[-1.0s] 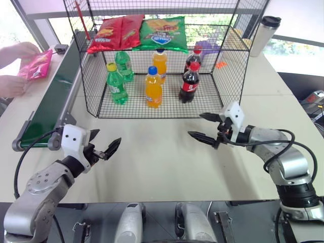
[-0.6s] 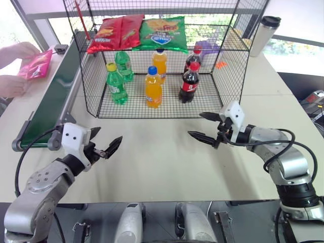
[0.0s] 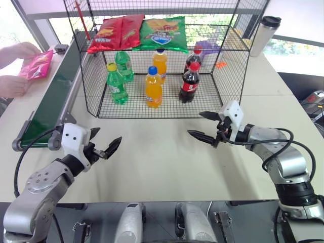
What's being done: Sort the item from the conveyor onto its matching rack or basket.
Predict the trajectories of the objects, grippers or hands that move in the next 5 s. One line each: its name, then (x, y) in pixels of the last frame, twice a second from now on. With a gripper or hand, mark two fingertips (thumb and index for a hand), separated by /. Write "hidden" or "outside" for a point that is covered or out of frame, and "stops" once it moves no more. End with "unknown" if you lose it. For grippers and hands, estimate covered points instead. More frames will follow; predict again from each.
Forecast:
pink chip bag: (36, 65) (36, 57) (72, 39) (67, 55) (63, 71) (57, 86) (51, 104) (53, 104) (51, 100) (54, 83) (66, 61)
left gripper: (100, 128)/(122, 137) (100, 128)/(121, 136) (99, 128)/(120, 136) (77, 125)/(101, 132) (12, 108)/(34, 102) (4, 115)/(14, 109) (23, 117)/(27, 109) (35, 111)/(36, 103) (39, 107)/(37, 104) (50, 85)/(49, 88) (28, 52)/(28, 51)
right gripper: (198, 113)/(187, 131) (198, 113)/(187, 131) (196, 113)/(185, 131) (191, 106)/(181, 123) (179, 94)/(171, 113) (166, 96)/(159, 119) (169, 97)/(161, 119) (172, 97)/(163, 119) (172, 96)/(164, 119) (173, 95)/(164, 117) (170, 88)/(161, 109)
hand on the left: (28, 80)/(31, 82) (26, 71)/(28, 74) (58, 47)/(62, 51) outside outside outside outside outside outside outside outside
hand on the right: (37, 54)/(41, 52) (34, 46)/(40, 44) (69, 29)/(71, 26) outside outside outside outside outside outside outside outside

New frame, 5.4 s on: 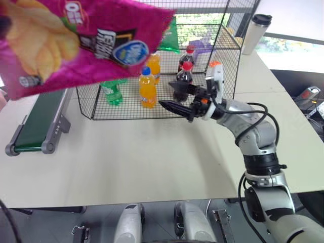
pink chip bag: (76, 43) (104, 52) (120, 60) (143, 58) (243, 25) (218, 18) (210, 18) (206, 25) (204, 31) (203, 30) (195, 35)
left gripper: (11, 26)/(12, 22) (50, 39)/(52, 37) (74, 52)/(78, 51) (76, 62)/(83, 69) (125, 75)/(134, 80) (138, 84)/(148, 90) (139, 87)/(148, 93) (138, 90)/(147, 96) (136, 91)/(146, 97) stops
right gripper: (168, 83)/(158, 102) (159, 76)/(151, 89) (149, 75)/(145, 82) (159, 74)/(157, 76) (244, 35)/(241, 37) (223, 17)/(220, 21) (216, 19)/(213, 22) (209, 24)/(206, 29) (206, 27)/(198, 42) (205, 24)/(192, 50) (197, 32)/(183, 56)

